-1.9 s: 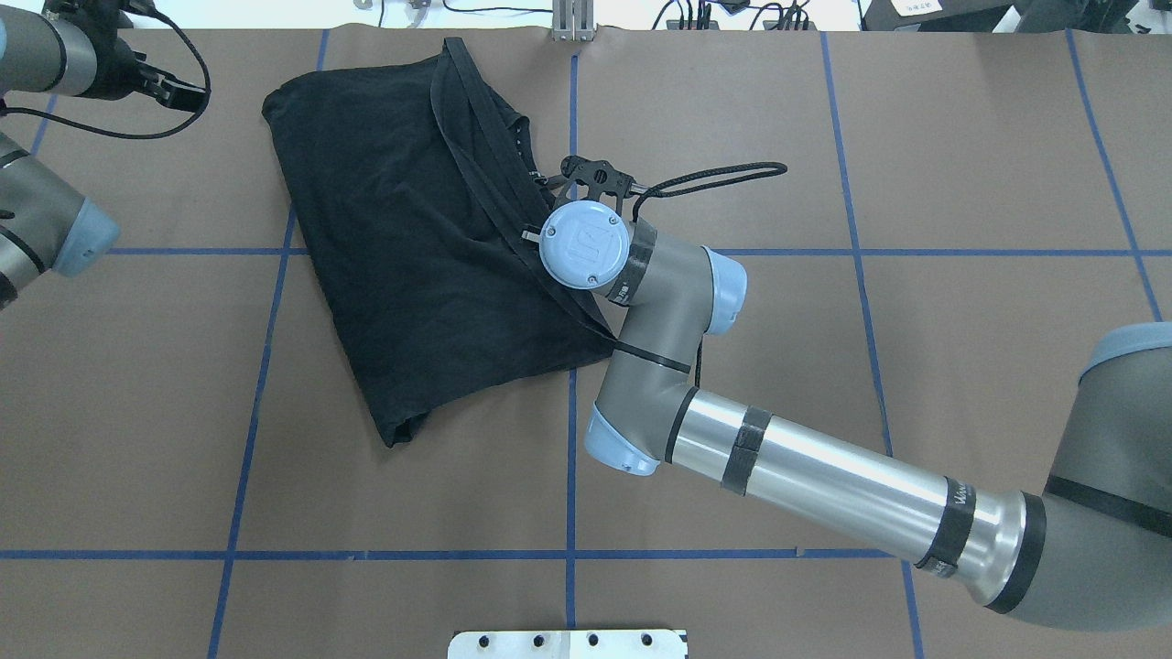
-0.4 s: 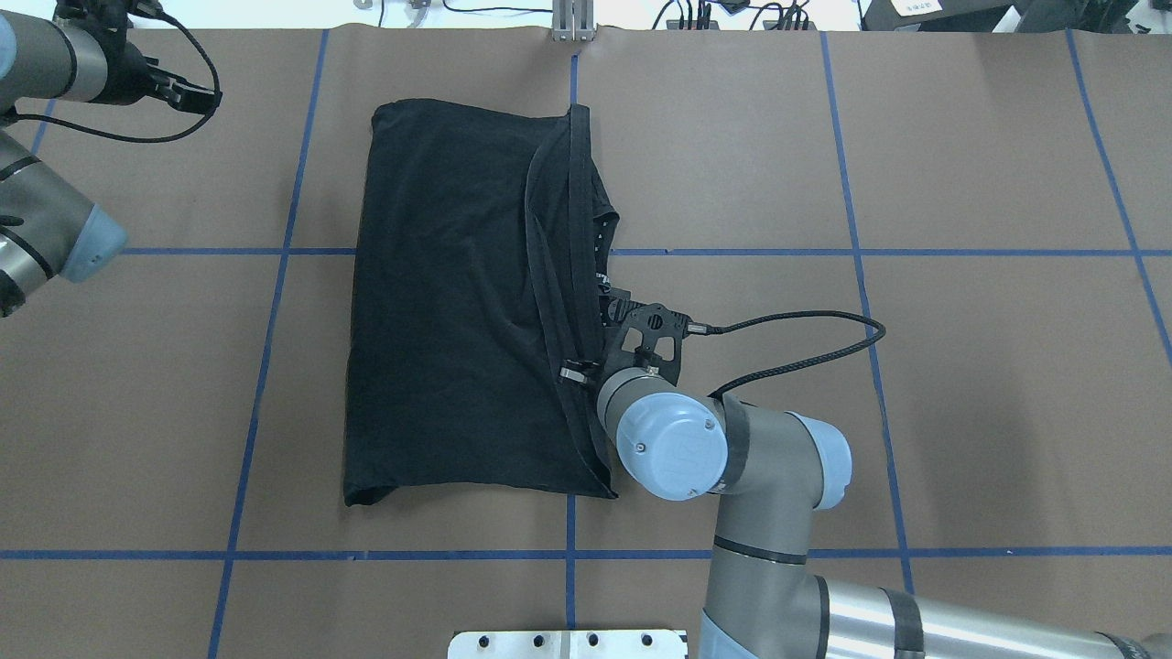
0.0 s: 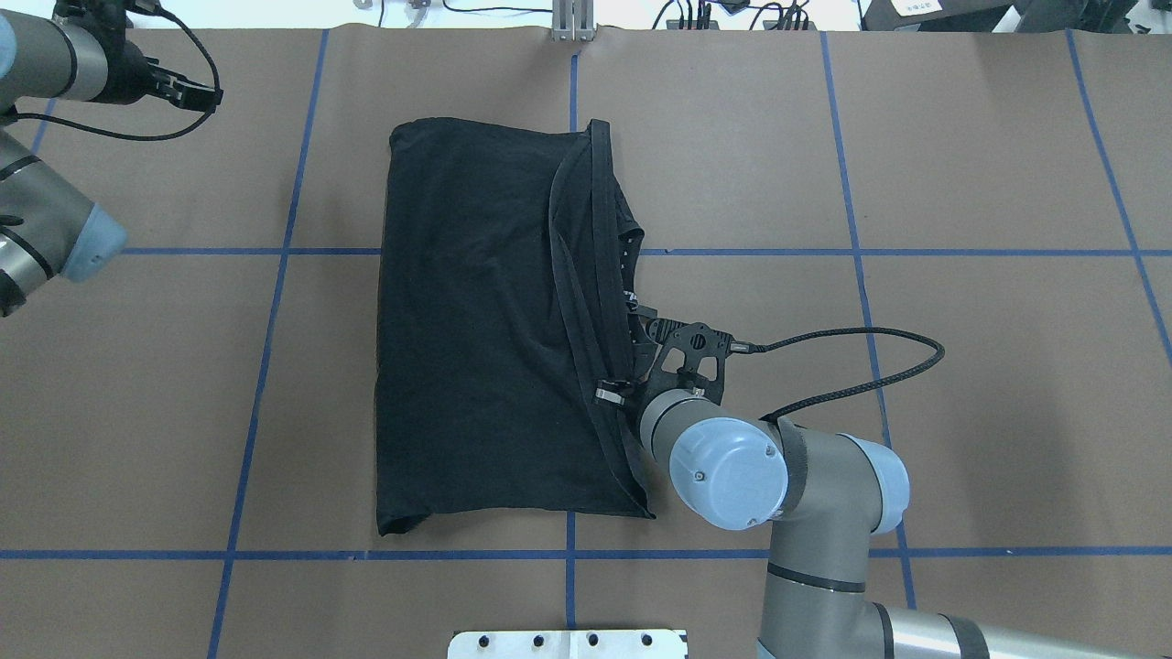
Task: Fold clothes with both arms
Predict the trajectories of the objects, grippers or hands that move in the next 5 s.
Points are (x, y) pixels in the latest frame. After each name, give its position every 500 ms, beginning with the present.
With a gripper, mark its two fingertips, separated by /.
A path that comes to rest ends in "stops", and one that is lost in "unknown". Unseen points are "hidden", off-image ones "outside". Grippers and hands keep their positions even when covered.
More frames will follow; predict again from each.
robot's left gripper: (159, 67)/(218, 96) (159, 67)/(219, 96) (166, 72)/(225, 101) (179, 80)/(237, 109) (182, 77)/(240, 107) (180, 80)/(238, 110) (180, 81)/(238, 111) (182, 82)/(240, 113) stops
robot's right gripper: (629, 384)/(632, 385) (639, 397)/(642, 397) (644, 400)/(650, 401) (625, 387)/(682, 394) (569, 325)/(641, 329) (533, 267)/(592, 265) (553, 262)/(599, 255) (575, 261)/(577, 261) (602, 243)/(602, 243) (667, 260)/(669, 260) (630, 258)/(688, 248)

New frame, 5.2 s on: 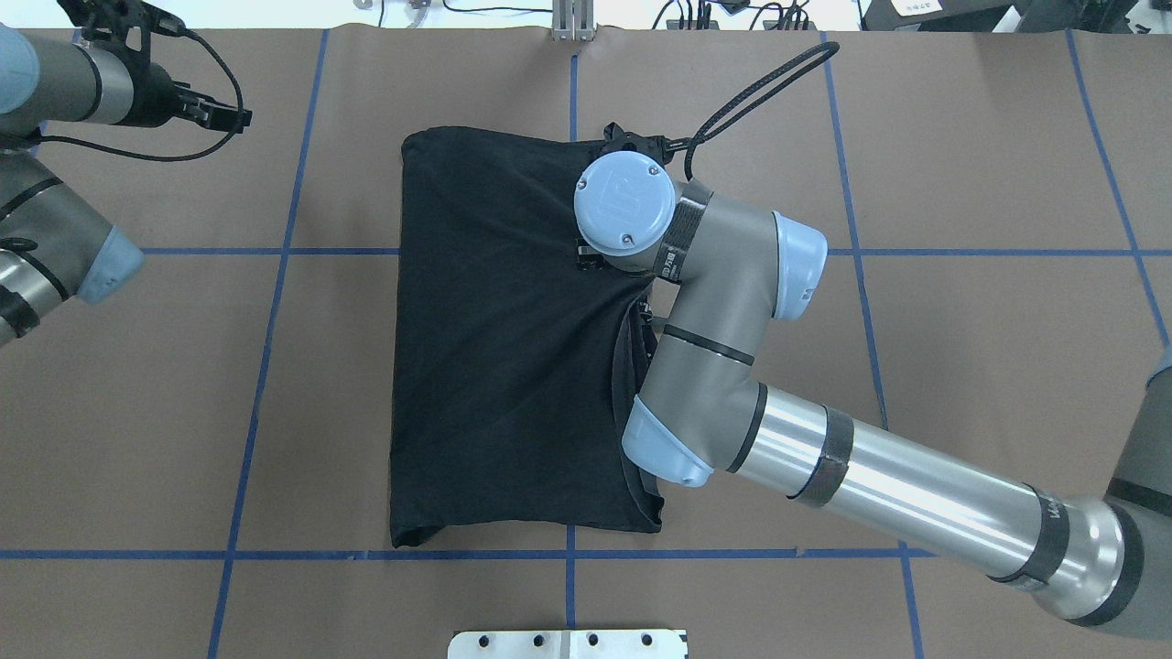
robot's right gripper: (612, 263)/(679, 256) (593, 356)/(662, 352) (594, 407)/(655, 402) (622, 413)/(660, 408) (606, 413)/(643, 408) (604, 421)/(640, 415) (620, 425)/(651, 418) (630, 423)/(653, 418) (614, 419)/(637, 414) (618, 421)/(641, 415) (628, 418)/(642, 414)

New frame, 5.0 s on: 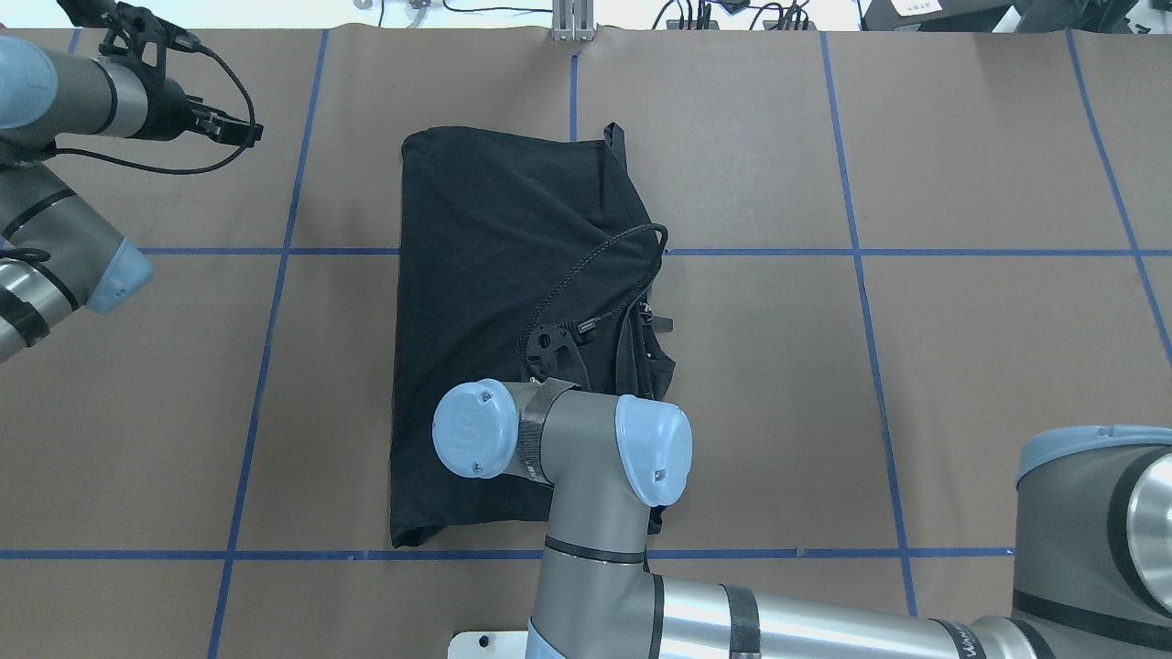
black T-shirt: (524, 337) (526, 337) (541, 341) stops
robot's left gripper: (203, 106)/(259, 132) (204, 106)/(260, 132) (205, 106)/(261, 132) (206, 106)/(261, 131) (224, 116)/(279, 136) (278, 209)/(336, 217) (349, 361)/(412, 360) (384, 470)/(448, 463) (396, 524)/(453, 518) (420, 536)/(465, 532) (431, 540)/(461, 538)
robot's right gripper: (626, 419)/(643, 414) (642, 415)/(645, 414) (685, 422)/(687, 421) (681, 420)/(698, 416) (653, 397)/(728, 382) (671, 375)/(754, 360) (693, 381)/(771, 366) (724, 386)/(798, 372) stops

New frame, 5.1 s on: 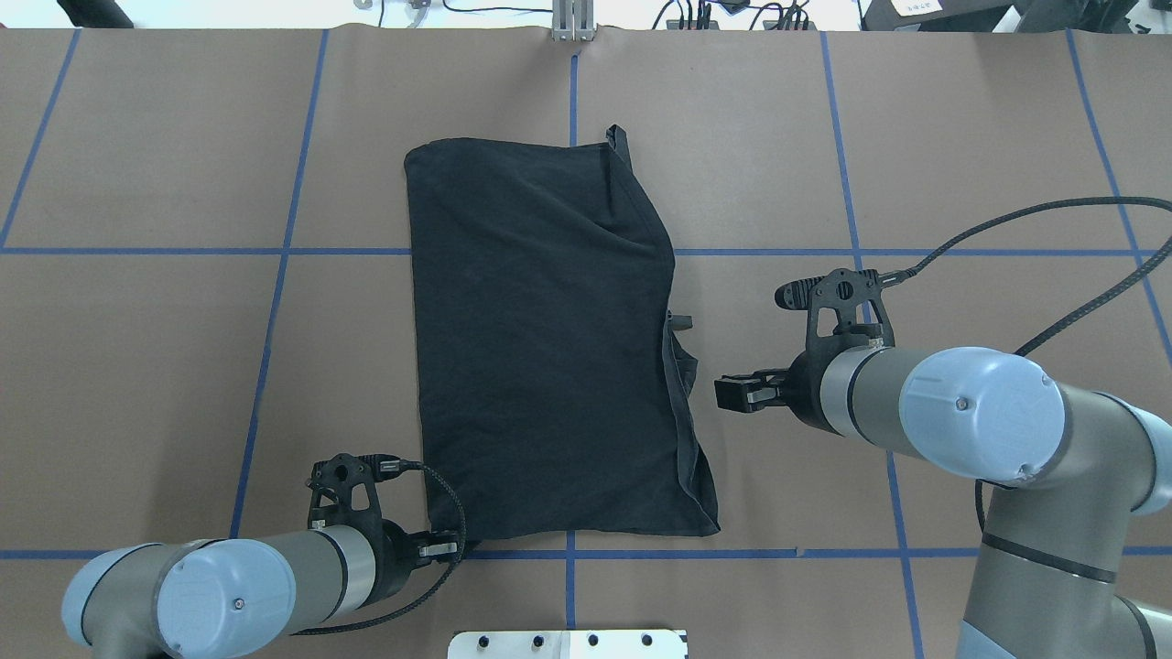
black T-shirt: (549, 344) (546, 345) (535, 350) (535, 350) (535, 350) (535, 350) (536, 350) (537, 350) (537, 351) (540, 365) (545, 383)
robot's left gripper: (437, 540)/(457, 538) (431, 535)/(433, 535) (406, 537)/(407, 537) (408, 540)/(409, 540) (409, 542)/(410, 541) (409, 542)/(411, 542) (410, 542)/(411, 542) (411, 542)/(412, 542) (417, 543)/(419, 543) (426, 541)/(428, 541) (419, 550)/(421, 550)
robot's right gripper: (728, 384)/(802, 370) (724, 383)/(797, 375) (656, 376)/(727, 380) (623, 384)/(688, 392) (626, 398)/(683, 407) (637, 415)/(683, 421) (641, 416)/(679, 421) (660, 417)/(663, 417) (657, 411)/(660, 411) (675, 428)/(678, 428) (677, 442)/(681, 442)

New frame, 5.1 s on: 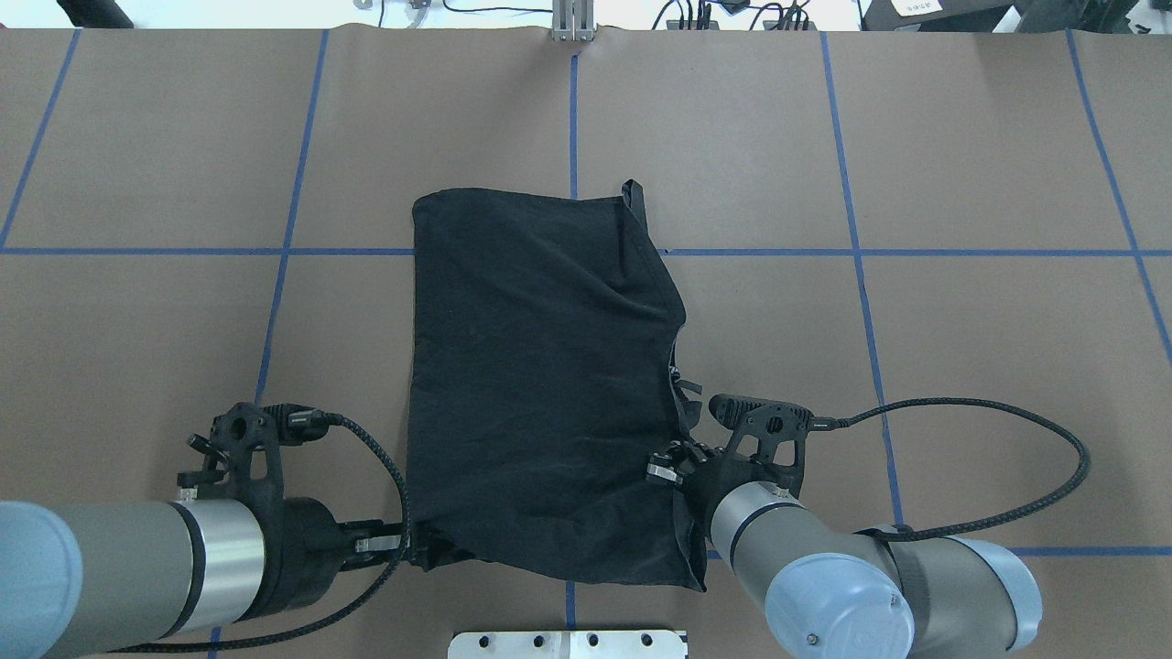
black T-shirt: (546, 386) (549, 331) (544, 301) (541, 282) (541, 265) stops
robot's left gripper: (421, 538)/(423, 538) (437, 386)/(439, 386) (409, 243)/(411, 243) (425, 169)/(427, 169) (436, 160)/(438, 160) (430, 159)/(439, 160) (353, 134)/(409, 146) (282, 145)/(342, 168) stops
robot's right gripper: (676, 439)/(679, 439) (667, 382)/(670, 382) (664, 330)/(667, 331) (647, 286)/(651, 287) (645, 256)/(648, 257) (643, 243)/(656, 245) (587, 207)/(649, 219) (525, 227)/(594, 237) (525, 269)/(586, 273) (529, 297)/(588, 300) (538, 322)/(590, 325)

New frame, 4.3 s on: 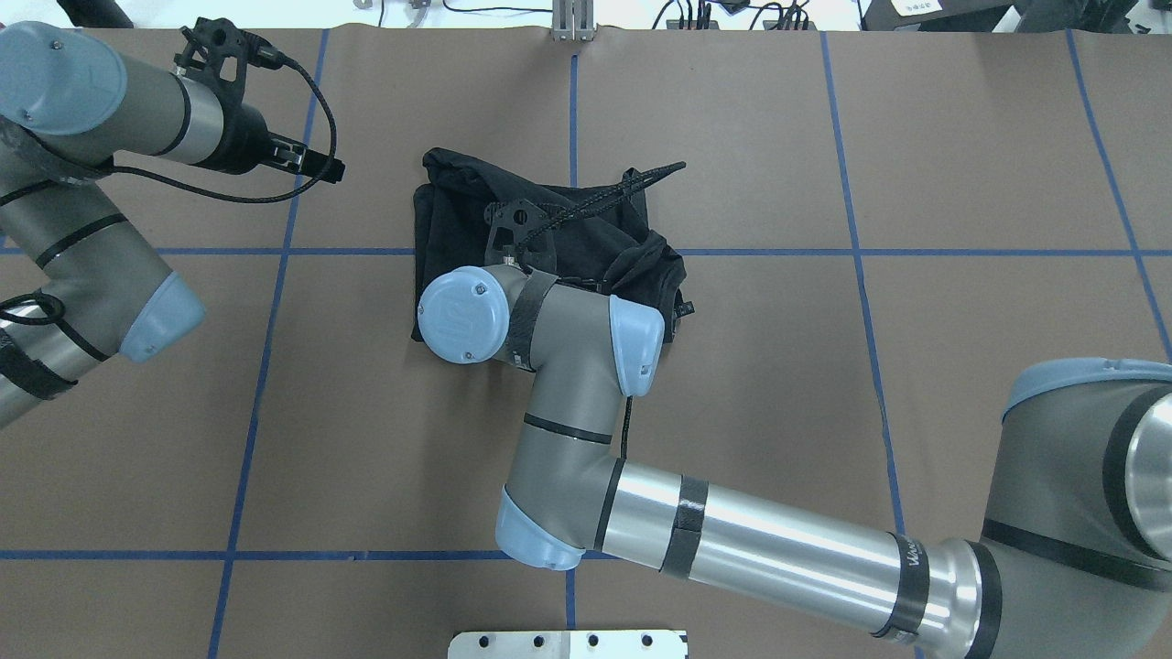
robot's left gripper: (280, 150)/(339, 172) (280, 151)/(340, 173) (279, 151)/(339, 174) (280, 152)/(339, 175) (280, 154)/(340, 176) (281, 153)/(341, 175) (280, 152)/(341, 174) (280, 152)/(340, 174) (278, 146)/(338, 168) (185, 118)/(251, 153) outside/(34, 139)
robot's right gripper: (534, 287)/(593, 290) (529, 312)/(587, 315) (549, 326)/(586, 328) (563, 317)/(581, 318) (569, 302)/(584, 303) (578, 272)/(578, 272) (622, 173)/(622, 173) (650, 139)/(651, 139) (624, 118)/(658, 123) (707, 135)/(779, 137) (928, 199)/(1006, 186)

